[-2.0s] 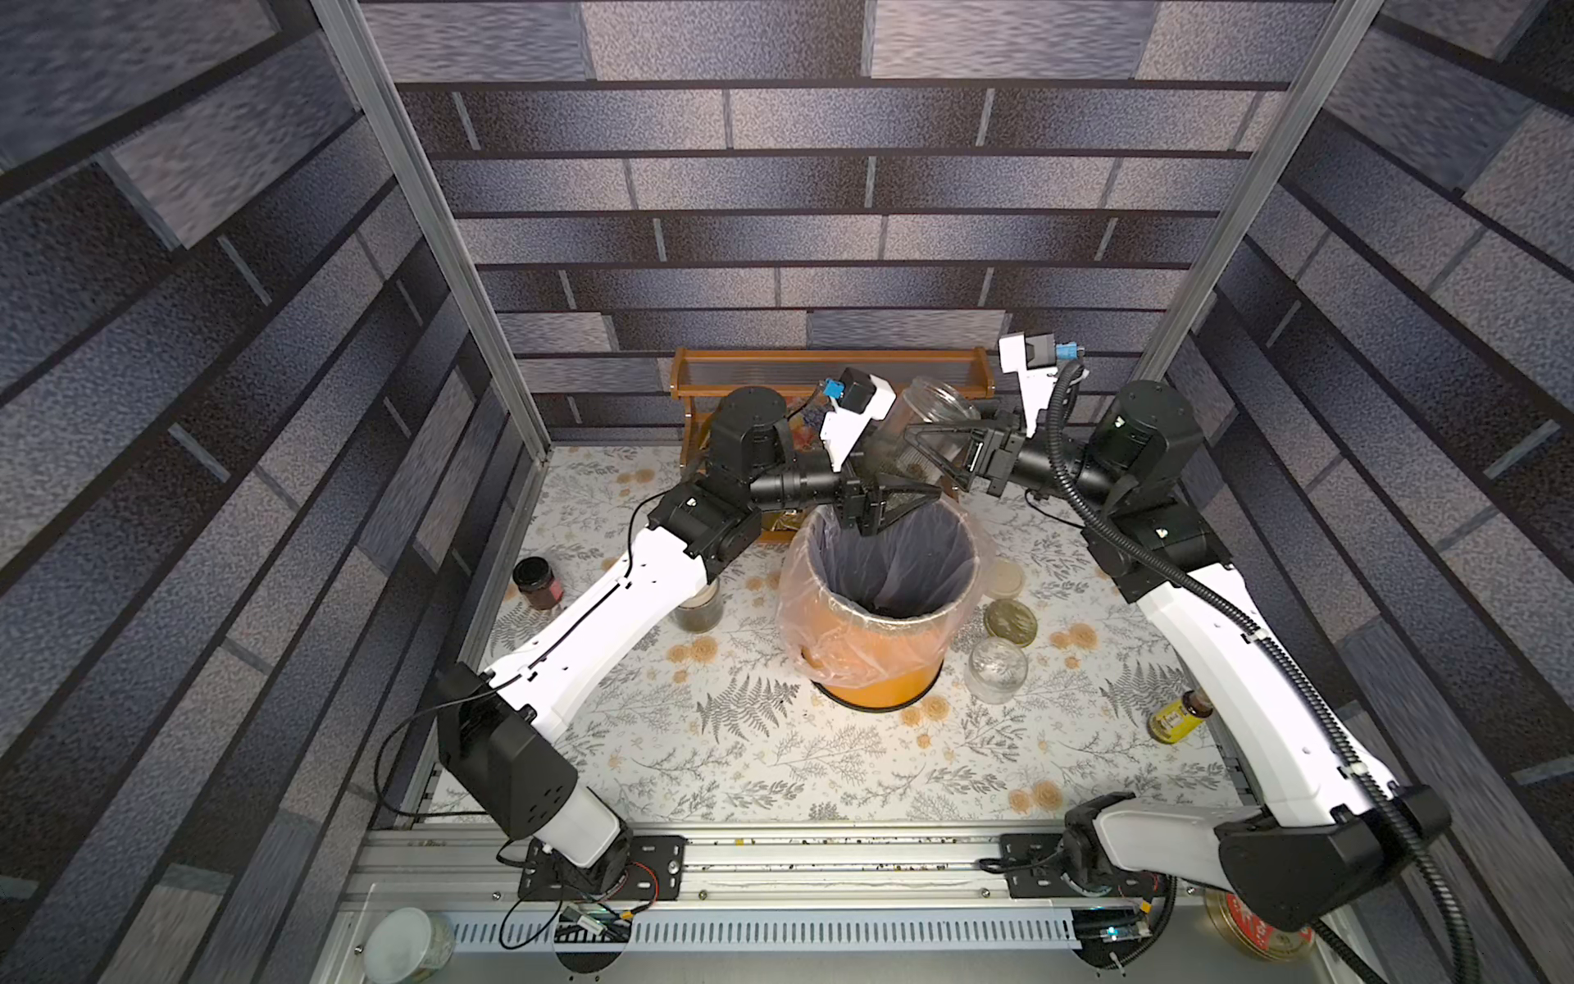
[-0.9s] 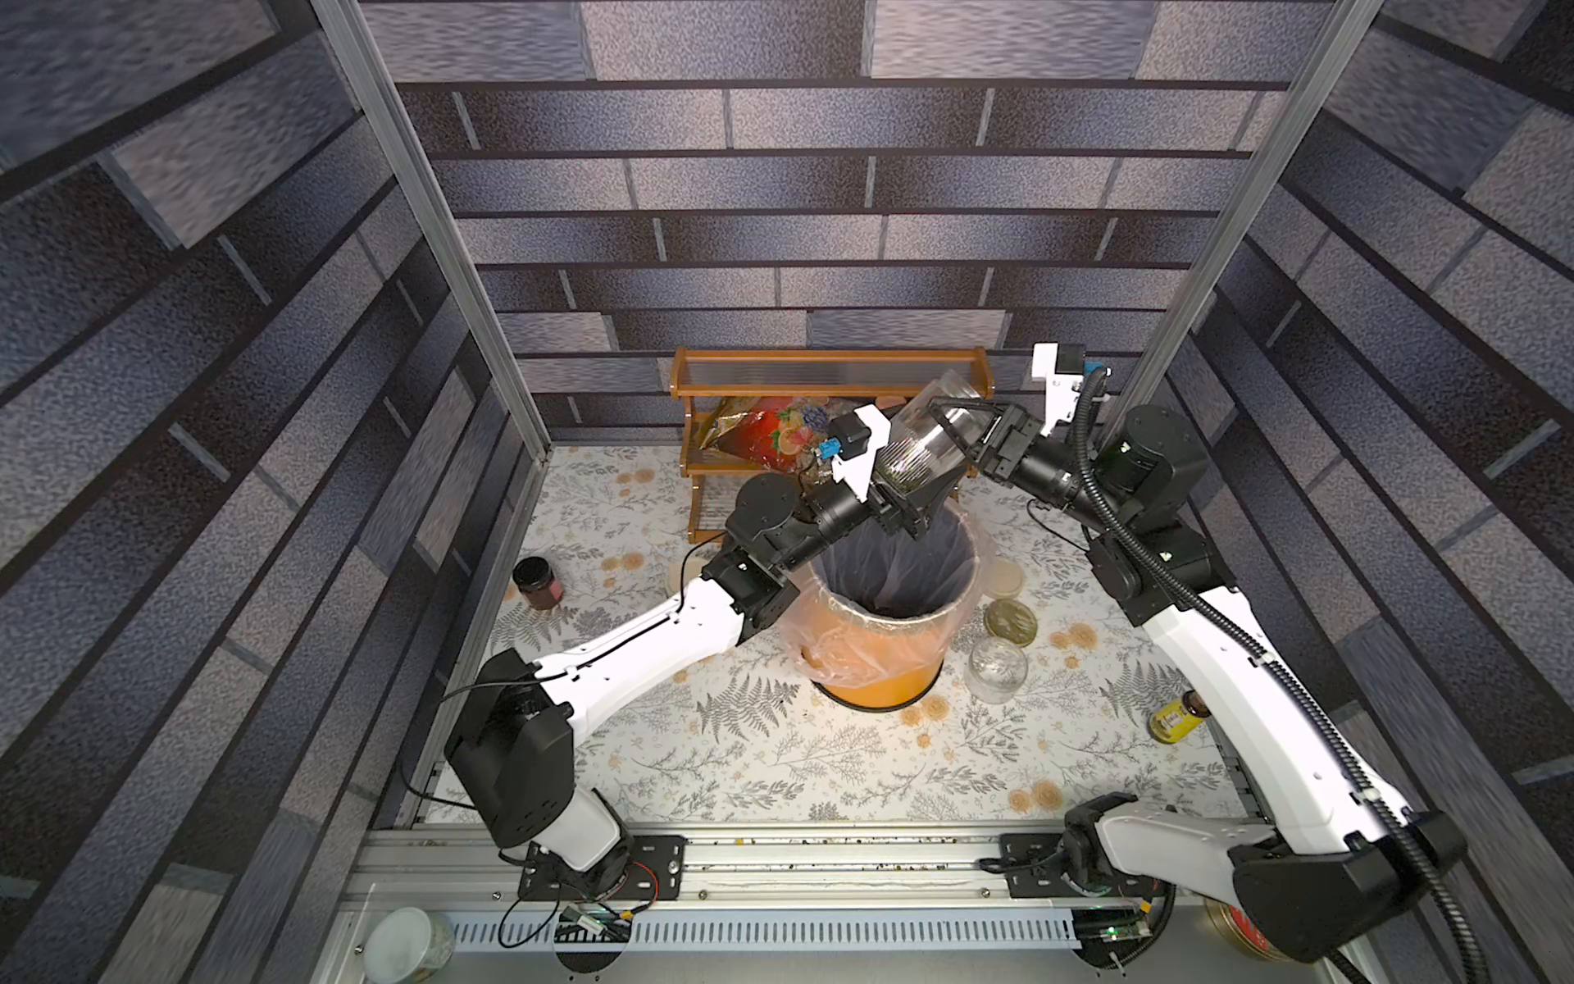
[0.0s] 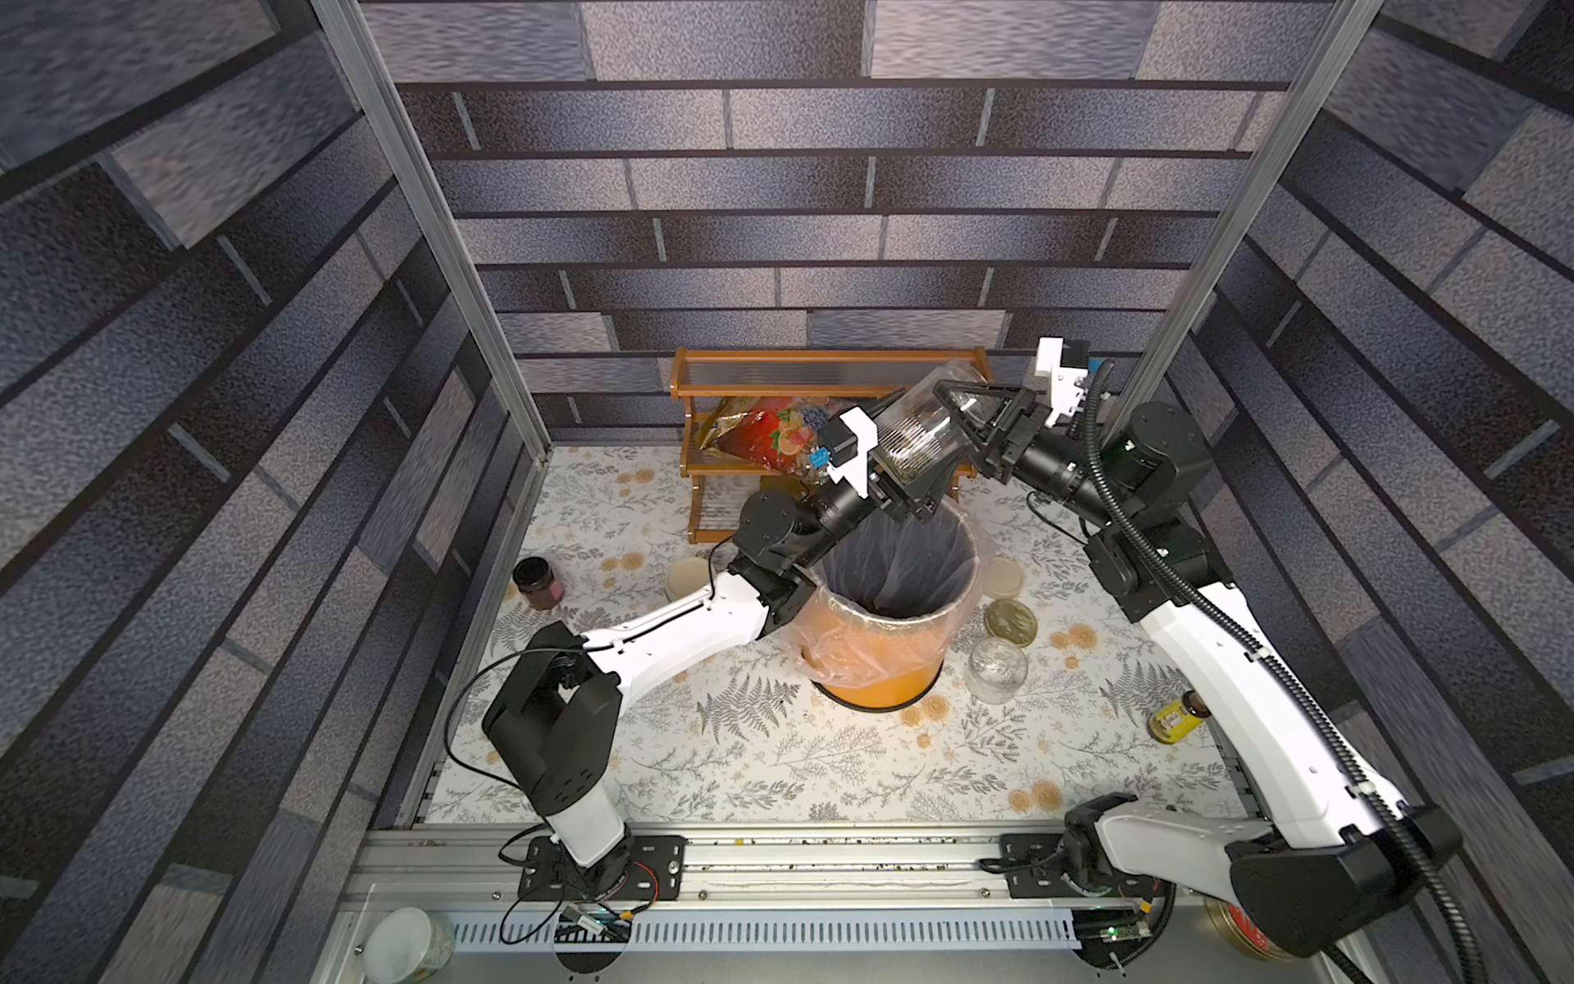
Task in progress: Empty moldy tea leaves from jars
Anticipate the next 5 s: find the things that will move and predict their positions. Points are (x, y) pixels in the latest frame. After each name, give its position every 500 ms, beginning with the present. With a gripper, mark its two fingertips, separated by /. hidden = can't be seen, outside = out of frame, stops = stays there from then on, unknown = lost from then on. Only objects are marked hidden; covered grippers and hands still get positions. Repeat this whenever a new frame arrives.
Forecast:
clear ribbed glass jar: (927, 426) (927, 426) (923, 427) (920, 427) (917, 429) (916, 432) (915, 434) (915, 434) (914, 431) (912, 429) (901, 444)

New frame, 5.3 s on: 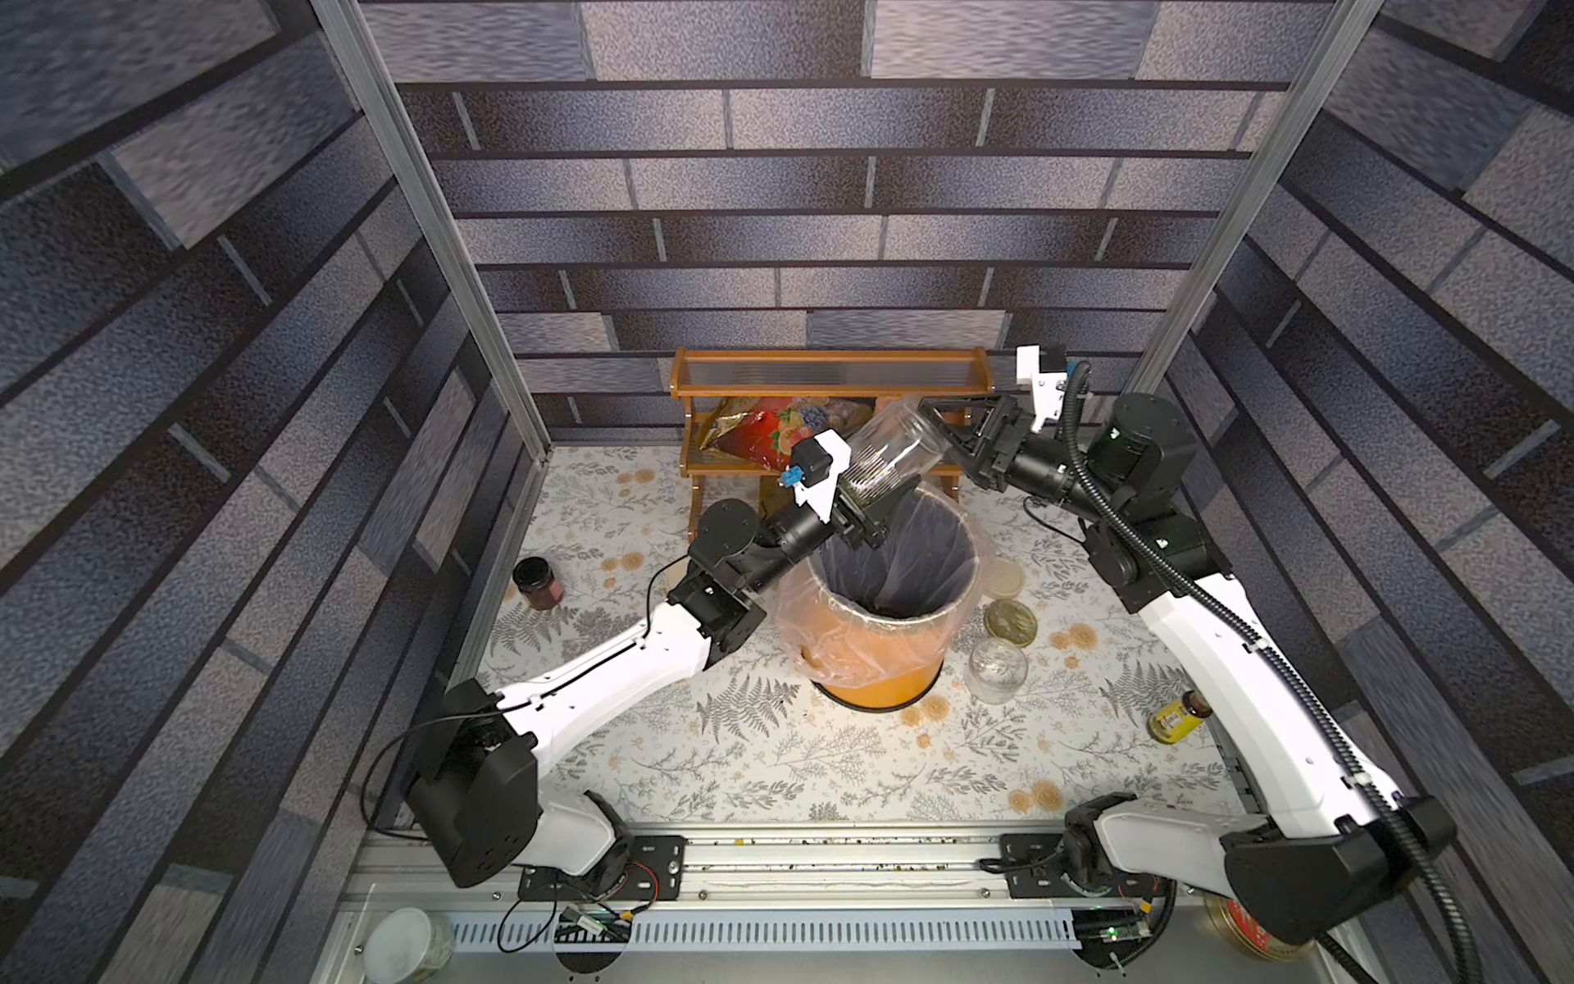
clear ribbed glass jar: (890, 458) (856, 494) (837, 535) (839, 543) (853, 526) (867, 517) (885, 531) (883, 524) (883, 519) (885, 519) (893, 507)
left gripper: (863, 460)/(912, 492) (826, 499)/(871, 534) (812, 530)/(852, 567) (817, 538)/(853, 571) (843, 519)/(864, 555) (864, 503)/(880, 537) (878, 519)/(900, 553) (877, 512)/(898, 546) (880, 507)/(900, 541) (880, 507)/(903, 541) (890, 494)/(912, 526)
right gripper: (927, 406)/(935, 430) (969, 435)/(976, 458) (959, 466)/(964, 484) (954, 487)/(959, 499) (952, 497)/(957, 510) (955, 501)/(960, 513) (959, 507)/(964, 519) (961, 505)/(965, 517) (964, 499)/(969, 512) stops

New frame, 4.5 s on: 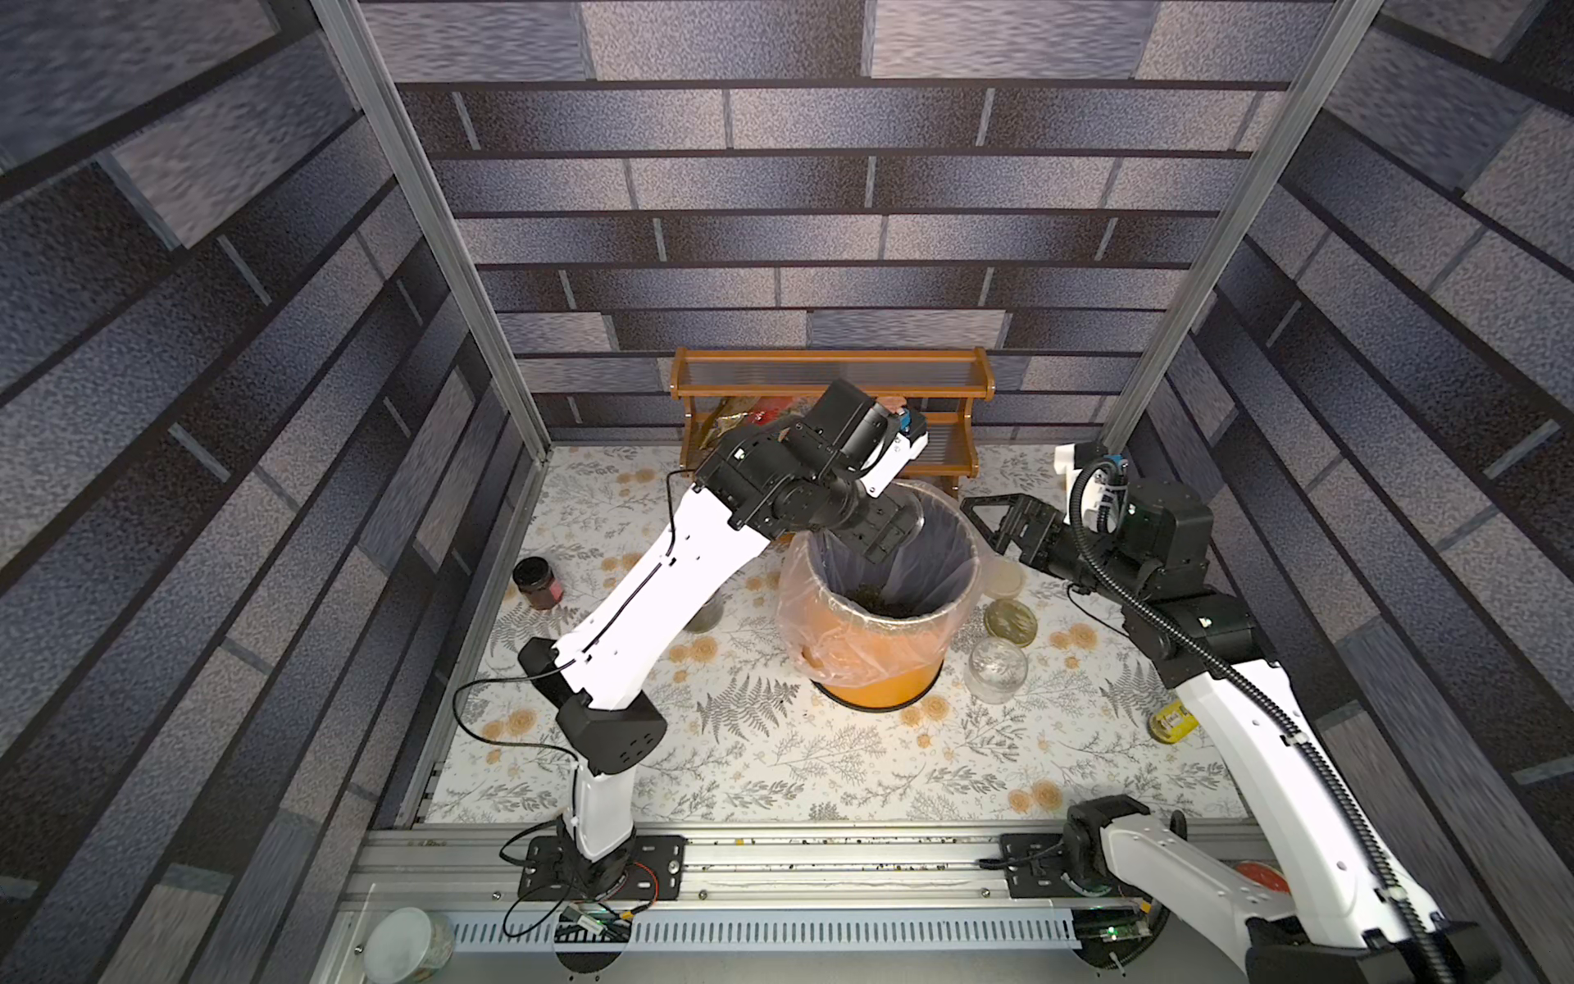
clear ribbed glass jar: (885, 519) (893, 507) (889, 481) (906, 455) (934, 443) (962, 443) (950, 443) (947, 459) (970, 498) (994, 537) (1001, 567)
left gripper: (880, 507)/(903, 541) (890, 494)/(912, 526) (879, 475)/(914, 505) (890, 454)/(934, 487) (915, 445)/(962, 481) (944, 445)/(991, 482) (936, 440)/(981, 473) (901, 452)/(944, 473) (846, 493)/(887, 500) (792, 534)/(831, 527) (756, 562)/(793, 547)
right gripper: (962, 499)/(967, 512) (962, 490)/(967, 502) (967, 470)/(966, 495) (958, 444)/(955, 478) (959, 421)/(960, 458) (971, 406)/(979, 448) (962, 398)/(966, 439) (947, 420)/(955, 456) (967, 466)/(974, 502) (987, 513)/(994, 548) (995, 545)/(1001, 582)

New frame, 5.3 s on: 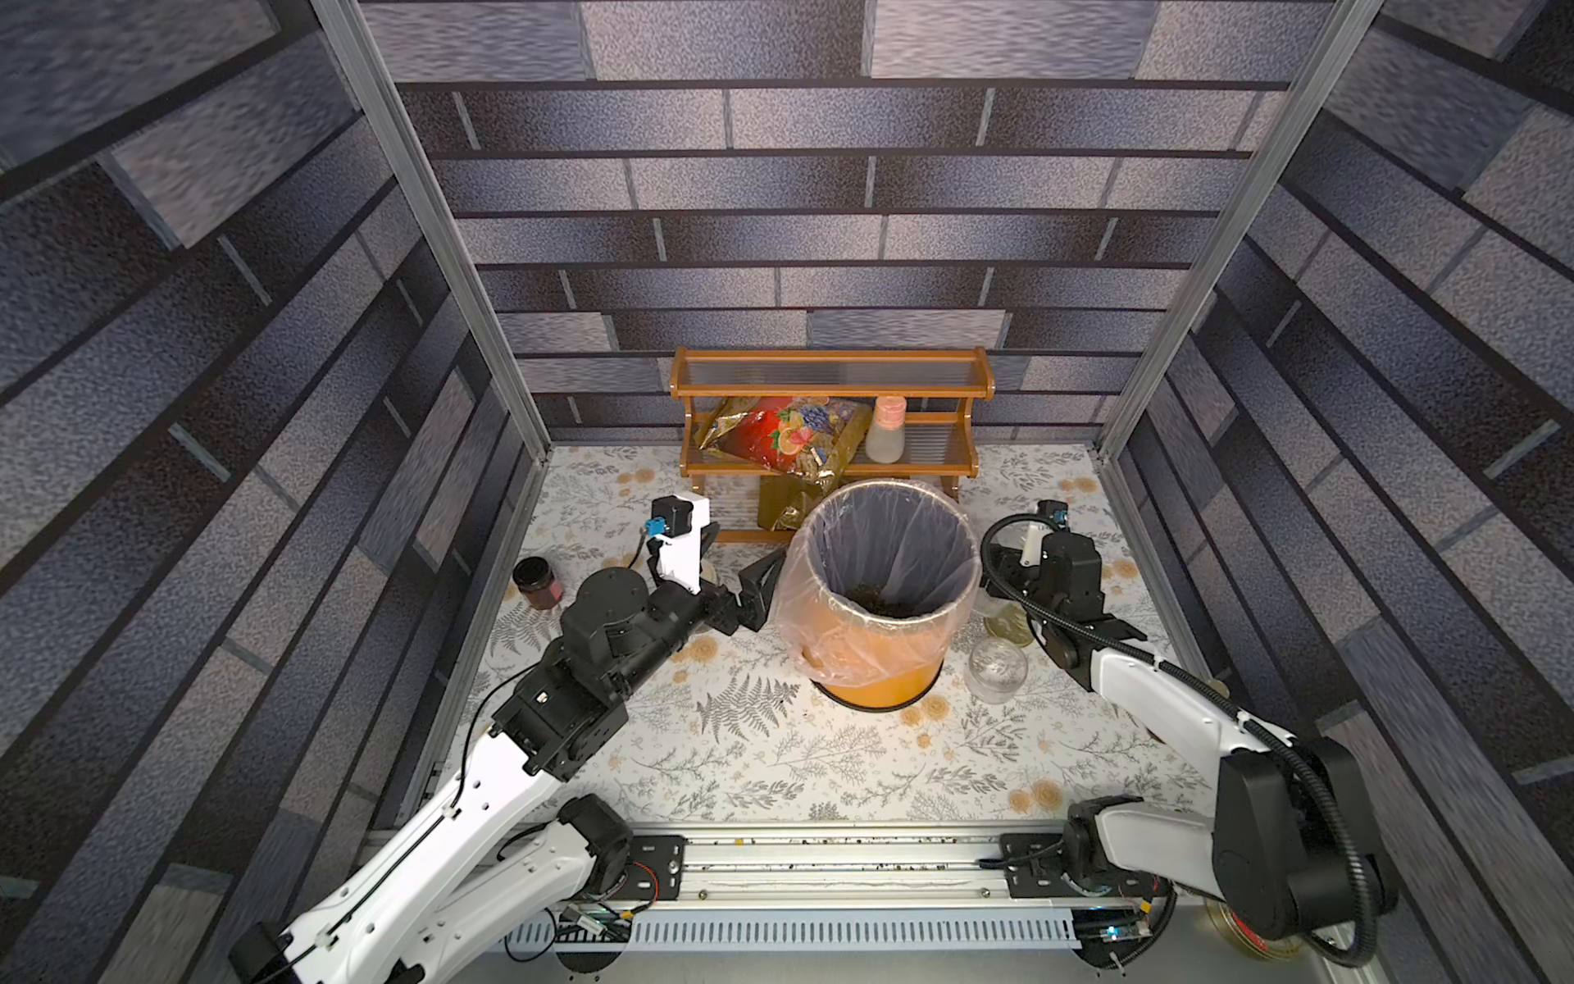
clear ribbed glass jar: (991, 576) (981, 584) (977, 589) (976, 591) (976, 593) stops
left gripper: (750, 568)/(787, 551) (748, 566)/(785, 551) (748, 566)/(784, 551) (750, 564)/(786, 549) (754, 561)/(789, 547) (755, 561)/(790, 548) (755, 561)/(790, 549) (755, 561)/(790, 549) (749, 558)/(783, 546) (743, 556)/(777, 544) (689, 546)/(728, 544)
right gripper: (989, 551)/(994, 590) (976, 559)/(981, 599) (972, 563)/(977, 602) (971, 566)/(976, 605) (969, 570)/(974, 609) (967, 576)/(972, 613) (959, 581)/(964, 617) (954, 581)/(959, 617) (960, 568)/(965, 608) (967, 556)/(971, 598) (981, 536)/(984, 571)

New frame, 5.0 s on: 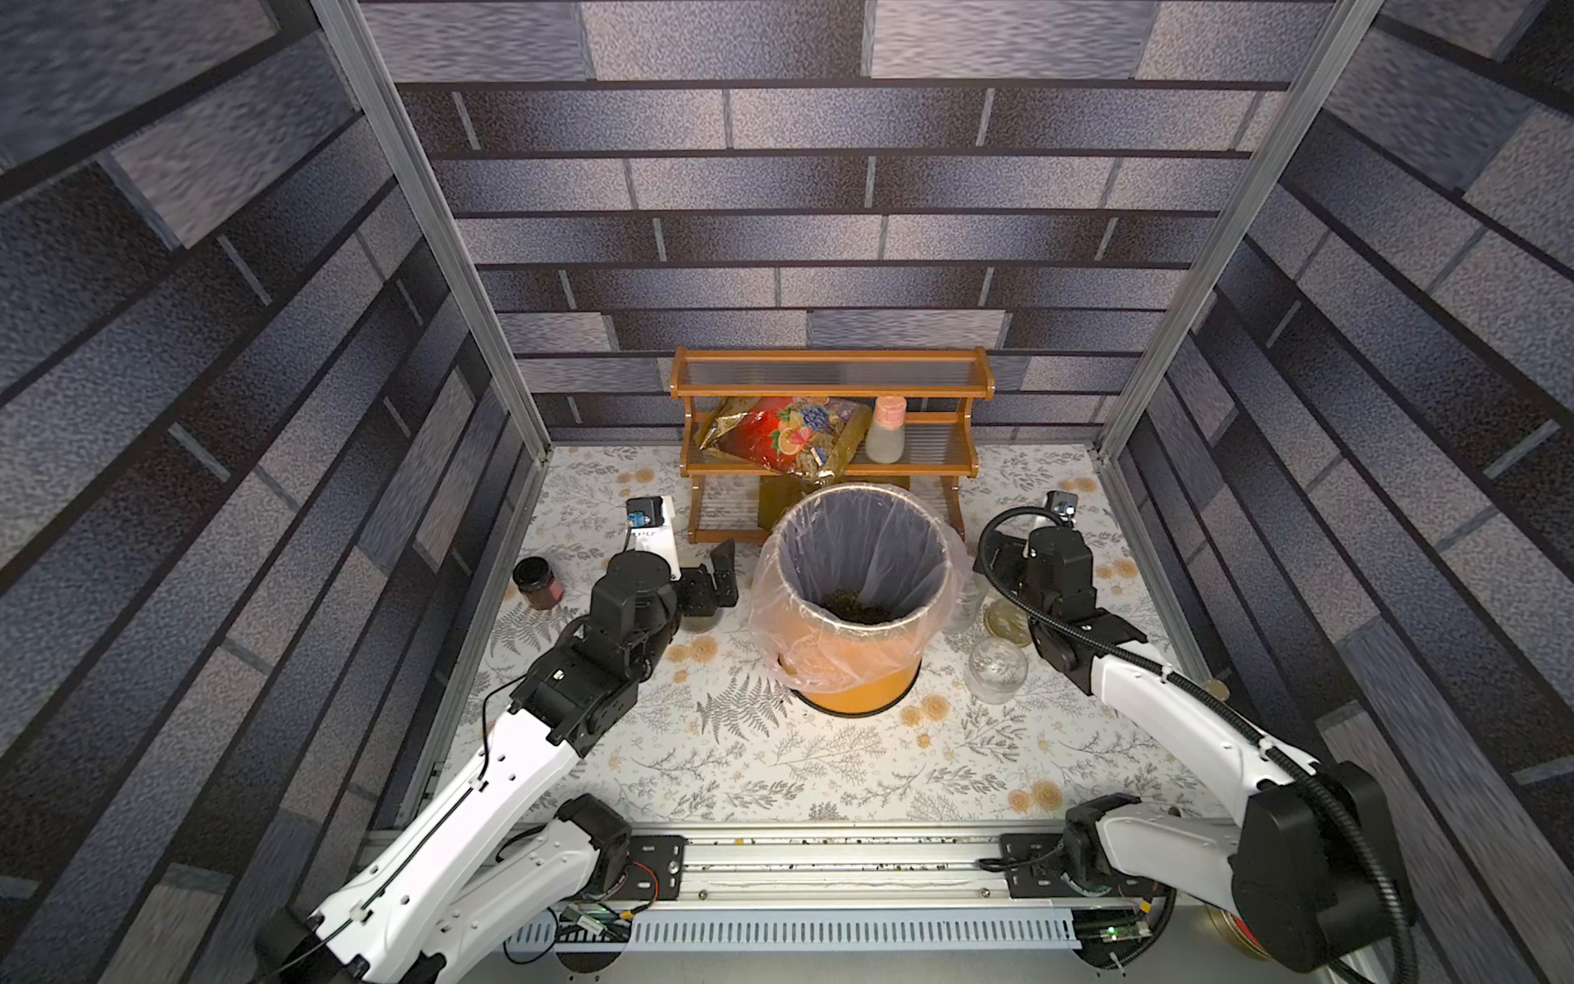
tea jar with beige lid: (696, 595) (696, 595) (696, 595) (696, 595) (696, 595) (699, 595) (707, 607) (712, 641) (714, 653) stops
left gripper: (689, 546)/(728, 544) (671, 556)/(716, 553) (675, 560)/(720, 563) (679, 560)/(727, 565) (668, 569)/(735, 571) (663, 579)/(738, 576) (666, 598)/(742, 594) (669, 633)/(749, 632) (669, 647)/(752, 645) stops
right gripper: (981, 536)/(984, 571) (1023, 499)/(1011, 546) (1012, 519)/(1016, 575) (1006, 528)/(1014, 584) (994, 534)/(1006, 589) (987, 538)/(1002, 592) (983, 540)/(998, 594) (976, 541)/(994, 595) stops

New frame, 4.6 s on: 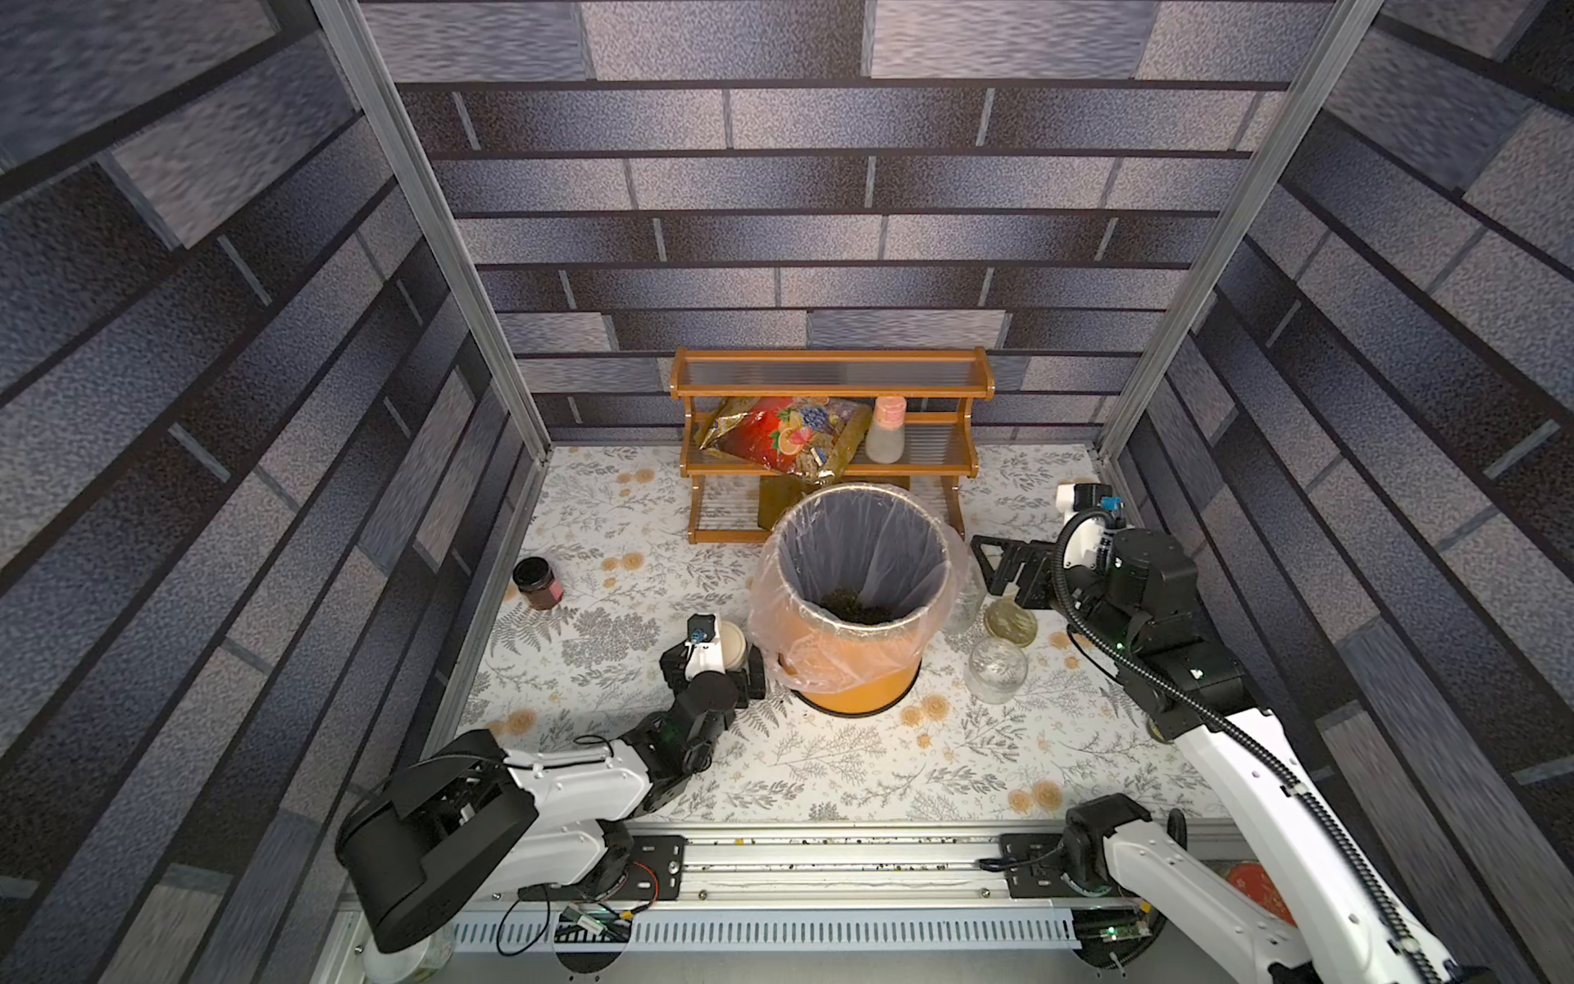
tea jar with beige lid: (716, 654) (714, 657) (713, 659) (711, 662) (708, 654) (712, 649) (708, 642) (702, 613) (697, 568) (721, 521) (762, 490)
left gripper: (669, 652)/(755, 647) (663, 656)/(750, 647) (657, 659)/(745, 647) (669, 667)/(750, 662) (666, 659)/(748, 652) (672, 656)/(750, 648) (664, 651)/(745, 642) (662, 622)/(742, 615) (671, 576)/(741, 575) (720, 526)/(768, 537) (784, 492)/(809, 517)
right gripper: (971, 539)/(991, 590) (967, 538)/(987, 588) (962, 536)/(984, 585) (962, 536)/(984, 585) (962, 536)/(984, 585) (962, 533)/(986, 584) (963, 523)/(990, 576) (950, 512)/(984, 564) (927, 501)/(971, 550) (902, 487)/(954, 531) (885, 475)/(940, 517)

